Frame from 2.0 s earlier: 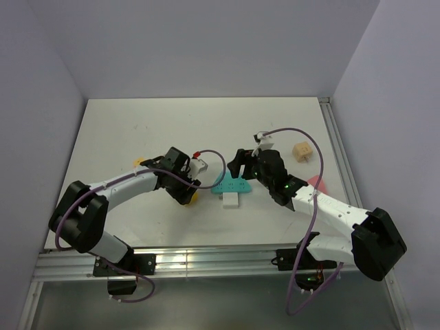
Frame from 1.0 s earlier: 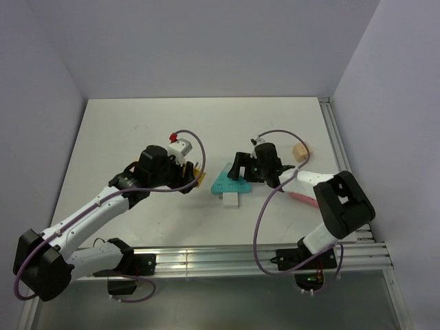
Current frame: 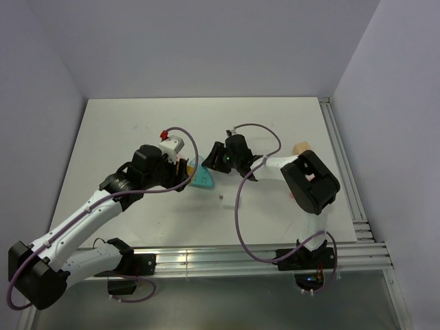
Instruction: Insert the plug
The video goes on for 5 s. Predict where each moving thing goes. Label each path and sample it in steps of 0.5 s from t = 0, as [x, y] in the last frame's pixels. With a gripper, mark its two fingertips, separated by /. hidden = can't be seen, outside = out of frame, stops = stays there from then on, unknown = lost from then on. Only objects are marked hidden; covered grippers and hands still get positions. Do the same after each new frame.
yellow cube plug: [184, 172] [185, 171] [190, 170] [190, 176] [190, 180] [191, 179] [192, 174] [193, 171] [195, 170] [191, 172] [182, 177]
robot's left gripper: [176, 173]/[190, 179] [174, 174]/[188, 180] [178, 171]/[192, 176] [178, 178]/[192, 182] [181, 183]/[193, 187] [181, 181]/[194, 185] [180, 171]/[197, 177] [179, 168]/[195, 171] [183, 168]/[198, 171] [181, 170]/[194, 171] [170, 175]/[184, 176]
robot's right gripper: [202, 165]/[211, 168] [205, 170]/[221, 169] [198, 194]/[211, 175] [192, 195]/[206, 173] [188, 192]/[197, 176] [188, 192]/[197, 178] [186, 187]/[197, 176] [188, 183]/[200, 176] [188, 182]/[200, 175] [184, 186]/[202, 175] [208, 167]/[230, 159]

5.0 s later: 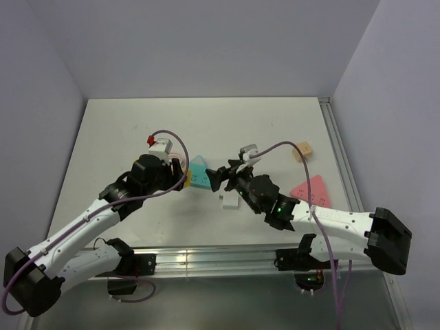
yellow cube plug: [182, 177] [177, 176] [174, 173] [176, 175] [177, 175] stops
robot's right gripper: [207, 168]/[228, 160] [215, 163]/[236, 159] [212, 171]/[232, 167] stops

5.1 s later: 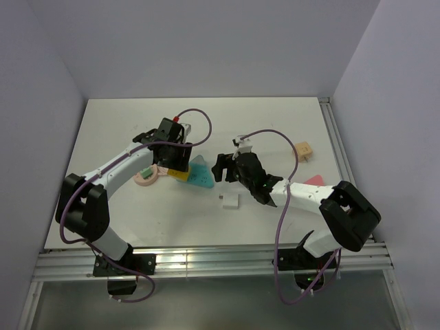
yellow cube plug: [179, 172] [179, 172] [180, 172] [181, 172] [183, 172] [186, 168] [188, 166] [188, 166] [187, 167] [186, 168] [185, 170]
teal triangular power strip: [197, 175] [197, 175] [198, 175] [199, 174] [200, 174] [202, 171] [204, 168] [204, 168] [204, 169] [203, 171] [202, 173]
robot's left gripper: [173, 167]/[187, 170] [173, 167]/[187, 170] [174, 167]/[187, 170] [175, 167]/[188, 171] [176, 168]/[190, 172] [178, 167]/[191, 171] [181, 162]/[195, 166] [182, 162]/[195, 166] [182, 162]/[195, 166] [180, 164]/[194, 168] [179, 166]/[192, 171]
robot's right gripper: [213, 168]/[231, 165] [213, 168]/[231, 165] [213, 168]/[230, 166] [213, 168]/[230, 165] [213, 168]/[231, 165] [213, 170]/[230, 167] [212, 168]/[230, 165] [209, 149]/[224, 151] [201, 148]/[213, 153] [200, 151]/[208, 154] [198, 156]/[208, 157]

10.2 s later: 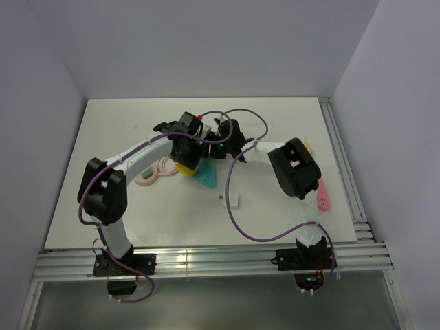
yellow cube plug: [186, 167] [186, 167] [186, 167] [185, 166] [185, 166] [185, 166] [186, 166] [187, 169] [188, 175] [191, 177] [195, 180]
teal triangular power strip: [202, 173] [202, 173] [202, 173] [202, 173] [202, 173] [201, 173] [201, 173] [201, 175] [202, 178] [204, 179] [209, 180]
robot's left gripper: [182, 163]/[194, 170] [182, 163]/[194, 170] [181, 163]/[194, 168] [181, 162]/[193, 167] [180, 162]/[193, 167] [180, 162]/[193, 167] [185, 159]/[197, 165] [183, 162]/[196, 168] [182, 168]/[196, 172] [185, 168]/[199, 172] [188, 172]/[203, 174]

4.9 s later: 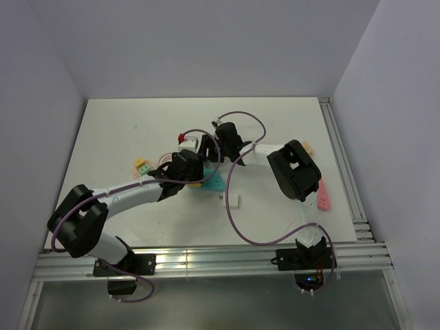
yellow cube plug: [195, 179] [199, 184] hidden hidden hidden hidden hidden hidden [214, 186] stops
teal triangular power strip: [208, 179] [214, 182] [216, 182] [217, 183] [218, 183] [220, 184] [222, 186] [226, 190] stops
white plug adapter: [230, 201] [230, 201] [230, 201] [230, 201] [230, 202] [230, 202] [230, 204] [230, 208] stops
robot's left gripper: [188, 171]/[202, 173] [191, 176]/[206, 177] [194, 176]/[209, 176] [195, 176]/[209, 176] [196, 180]/[211, 180] [198, 181]/[212, 181] [203, 180]/[218, 180] [205, 180]/[220, 182] [197, 189]/[219, 195] [200, 184]/[223, 191] [201, 187]/[207, 189]
robot's right gripper: [194, 160]/[205, 161] [197, 161]/[208, 162] [210, 147]/[210, 147] [216, 172]/[216, 172] [211, 172]/[211, 172] [210, 171]/[210, 171] [217, 171]/[217, 171] [218, 171]/[218, 171] stops

